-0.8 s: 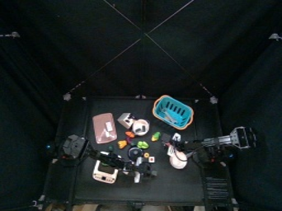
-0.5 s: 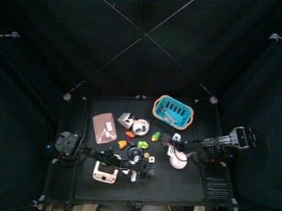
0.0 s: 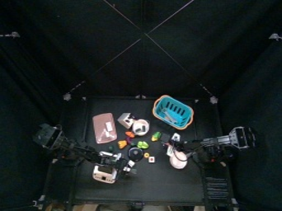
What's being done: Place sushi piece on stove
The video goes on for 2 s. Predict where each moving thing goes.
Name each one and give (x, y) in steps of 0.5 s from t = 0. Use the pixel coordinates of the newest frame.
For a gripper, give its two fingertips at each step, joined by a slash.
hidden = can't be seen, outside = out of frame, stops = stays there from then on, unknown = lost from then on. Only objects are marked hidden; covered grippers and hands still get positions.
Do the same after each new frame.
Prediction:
robot's left gripper: (134, 167)/(132, 174) (119, 170)/(116, 177) (113, 166)/(111, 172) (110, 162)/(108, 168) (110, 160)/(108, 167)

